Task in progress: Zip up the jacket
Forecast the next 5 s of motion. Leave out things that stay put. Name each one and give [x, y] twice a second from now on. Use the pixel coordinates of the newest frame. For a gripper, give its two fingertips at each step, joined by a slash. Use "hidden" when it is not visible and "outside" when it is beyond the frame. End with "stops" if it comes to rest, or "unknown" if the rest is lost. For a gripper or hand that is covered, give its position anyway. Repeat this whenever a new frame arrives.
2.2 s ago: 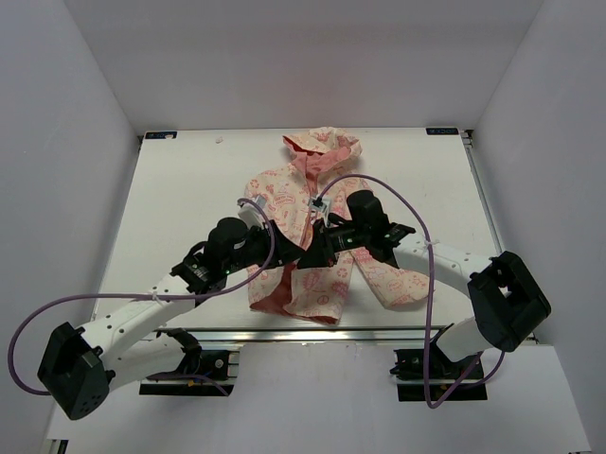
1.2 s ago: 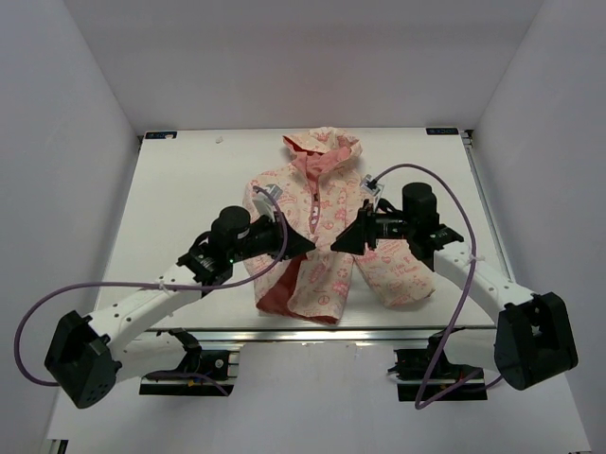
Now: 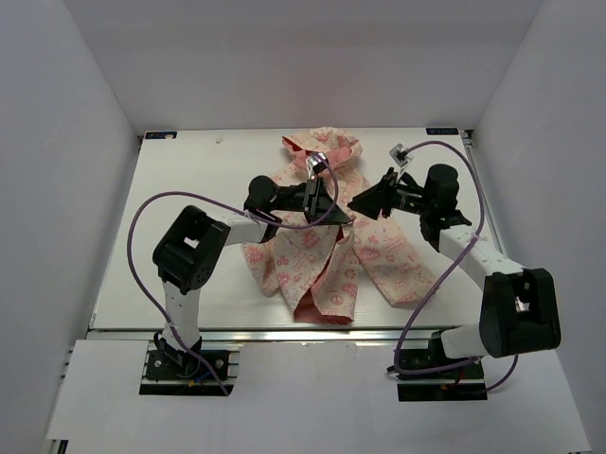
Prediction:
robot's left gripper: [350, 220]/[350, 220] [346, 216]/[346, 216] [346, 216]/[346, 216] [346, 217]/[346, 217] [342, 214]/[342, 214] [342, 214]/[342, 214] [339, 212]/[339, 212] [338, 209]/[338, 209] [337, 209]/[337, 209] [334, 206]/[334, 206] [335, 213]/[335, 213]
robot's right gripper: [348, 203]/[353, 198] [353, 228]/[358, 224] [340, 197]/[346, 195] [340, 194]/[348, 191] [344, 233]/[356, 225] [341, 210]/[341, 210] [344, 213]/[351, 205] [338, 226]/[348, 212] [338, 200]/[338, 200] [321, 191]/[321, 191] [345, 202]/[359, 190]

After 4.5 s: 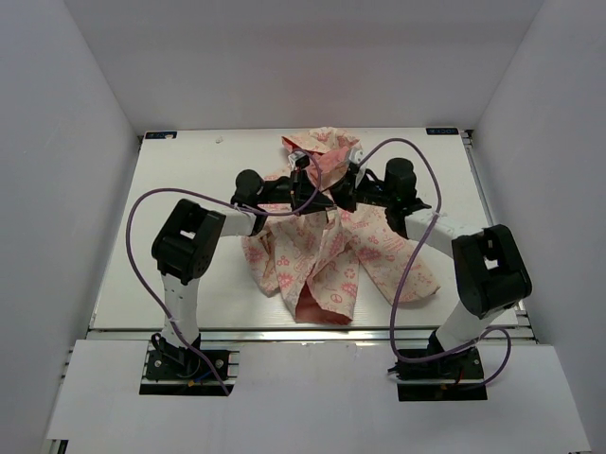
robot's right gripper: [320, 194]/[321, 192] [352, 200]/[366, 189] [357, 219]/[355, 223] [335, 216]/[333, 222] [340, 206]/[338, 212] [335, 202]/[333, 207] [338, 195]/[336, 199] [340, 202]/[339, 205] [339, 204]/[338, 205] [338, 205]/[337, 205] [335, 208]/[335, 208]

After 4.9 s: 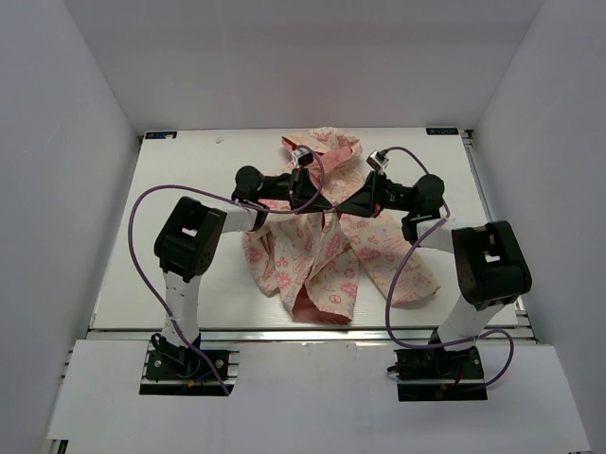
robot's left gripper: [332, 207]/[332, 207] [332, 218]/[330, 199] [323, 236]/[322, 222] [288, 218]/[307, 216] [282, 248]/[298, 242] [290, 241]/[303, 236] [302, 244]/[310, 241] [302, 240]/[302, 240] [284, 247]/[284, 247] [239, 262]/[239, 262] [239, 259]/[239, 259]
robot's right gripper: [335, 208]/[335, 208] [333, 210]/[333, 210] [330, 233]/[330, 233] [325, 226]/[325, 226] [315, 241]/[315, 241] [313, 243]/[313, 243] [312, 244]/[312, 244] [311, 239]/[311, 239] [320, 225]/[320, 225] [333, 180]/[333, 180] [332, 134]/[332, 134]

